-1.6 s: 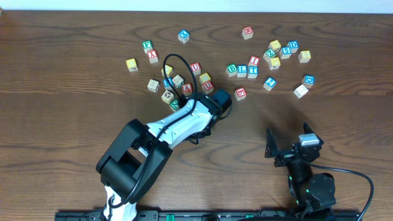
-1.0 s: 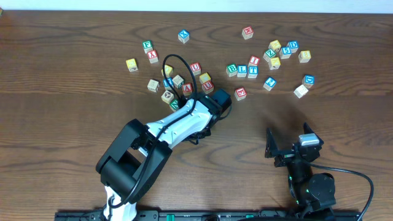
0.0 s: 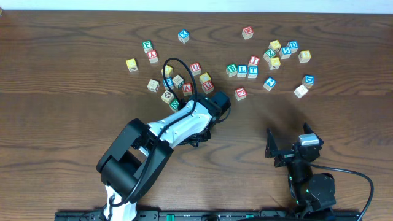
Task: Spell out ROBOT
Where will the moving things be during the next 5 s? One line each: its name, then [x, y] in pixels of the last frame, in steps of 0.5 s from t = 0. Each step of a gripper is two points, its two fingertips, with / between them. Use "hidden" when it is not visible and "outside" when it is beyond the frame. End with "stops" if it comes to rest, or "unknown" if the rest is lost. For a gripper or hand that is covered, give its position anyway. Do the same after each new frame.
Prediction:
robot's left gripper: [180, 139]/[192, 138] [180, 136]/[192, 134] [182, 128]/[195, 126] [196, 127]/[198, 126] [197, 128]/[198, 128] [199, 132]/[200, 132] [198, 134]/[199, 134] [194, 137]/[195, 136] [192, 137]/[193, 137] [190, 138]/[191, 138] [188, 138]/[189, 138]

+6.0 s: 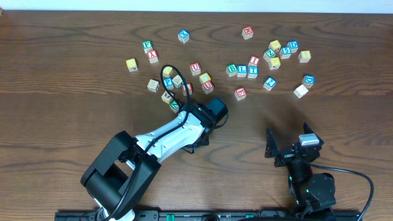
robot's left gripper: [186, 141]/[187, 141] [189, 137]/[190, 137] [186, 134]/[187, 134] [187, 136]/[188, 135] [195, 143]/[195, 143] [188, 153]/[189, 153] [181, 156]/[182, 156] [181, 150]/[182, 150] [181, 150]/[182, 150] [182, 148]/[183, 148] [181, 145]/[181, 145]

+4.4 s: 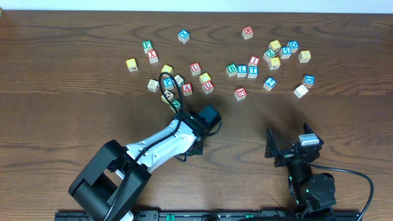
robot's left gripper: [182, 149]/[183, 149] [180, 146]/[181, 146] [181, 144]/[182, 145] [181, 143]/[182, 143] [180, 143]/[181, 143] [179, 143]/[180, 143] [178, 142]/[180, 142] [178, 141]/[179, 141] [178, 143]/[179, 143] [188, 148]/[189, 148] [189, 128]/[190, 128]

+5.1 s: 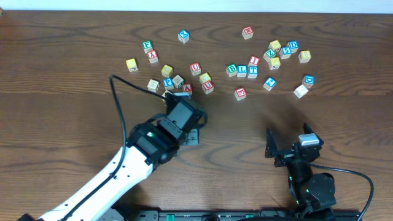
robot's left gripper: [186, 126]/[187, 126] [164, 118]/[168, 117] [155, 115]/[161, 114] [141, 110]/[149, 108] [120, 101]/[129, 100] [106, 103]/[118, 102] [98, 103]/[133, 101] stops
robot's right gripper: [269, 129]/[301, 124] [269, 129]/[301, 124] [269, 129]/[301, 124] [269, 129]/[301, 124] [269, 129]/[301, 124] [269, 129]/[302, 124] [270, 129]/[302, 124] [265, 130]/[297, 122] [259, 115]/[292, 98] [234, 73]/[261, 57] [225, 65]/[249, 50]

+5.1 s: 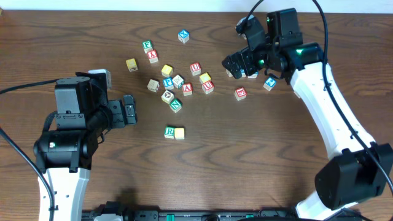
robot's right gripper: [224, 63]/[249, 49] [227, 50]/[254, 40] [222, 54]/[248, 46] [221, 65]/[245, 58] [216, 71]/[239, 64] [212, 71]/[236, 63] [214, 73]/[237, 65] [214, 74]/[236, 66] [218, 75]/[236, 69] [222, 73]/[234, 70] [226, 72]/[232, 71]

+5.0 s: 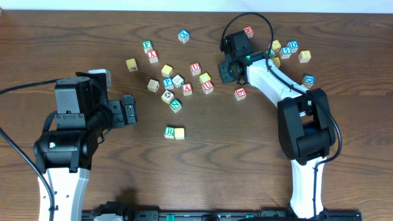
robot's right gripper: [226, 72]/[232, 71] [227, 72]/[231, 70] [229, 67]/[234, 66] [239, 80]/[244, 80] [210, 101]/[214, 101] [195, 123]/[200, 123] [195, 128]/[199, 128] [198, 132]/[203, 132] [190, 136]/[195, 135] stops

